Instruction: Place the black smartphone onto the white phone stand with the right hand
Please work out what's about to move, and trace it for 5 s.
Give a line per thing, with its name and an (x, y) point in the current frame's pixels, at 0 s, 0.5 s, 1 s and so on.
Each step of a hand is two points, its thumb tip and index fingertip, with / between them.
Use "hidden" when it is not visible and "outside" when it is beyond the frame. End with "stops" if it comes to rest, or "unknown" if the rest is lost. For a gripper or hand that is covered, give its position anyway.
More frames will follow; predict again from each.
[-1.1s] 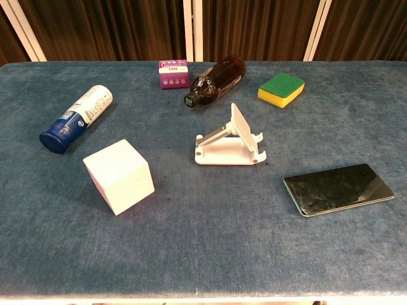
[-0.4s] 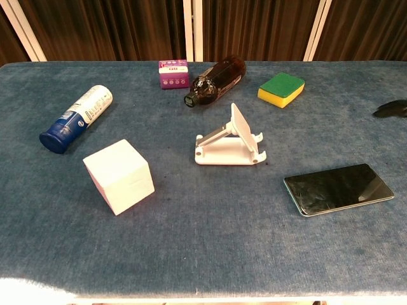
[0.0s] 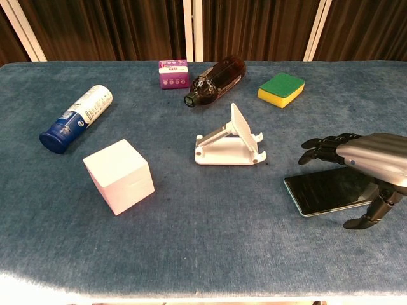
black smartphone: (338, 189) (338, 189) (338, 188) (341, 179) (334, 150) (298, 114) (259, 107) (244, 104) (242, 111) (238, 112) (238, 112)
right robot hand: (344, 226)/(299, 163) (319, 222)/(284, 174) (313, 214)/(288, 175) (314, 201)/(294, 161) (309, 166)/(293, 122) (274, 117)/(268, 69) (236, 100)/(237, 57) (222, 93)/(225, 53) (221, 105)/(223, 64) (222, 111)/(222, 55) (299, 106)/(295, 28)

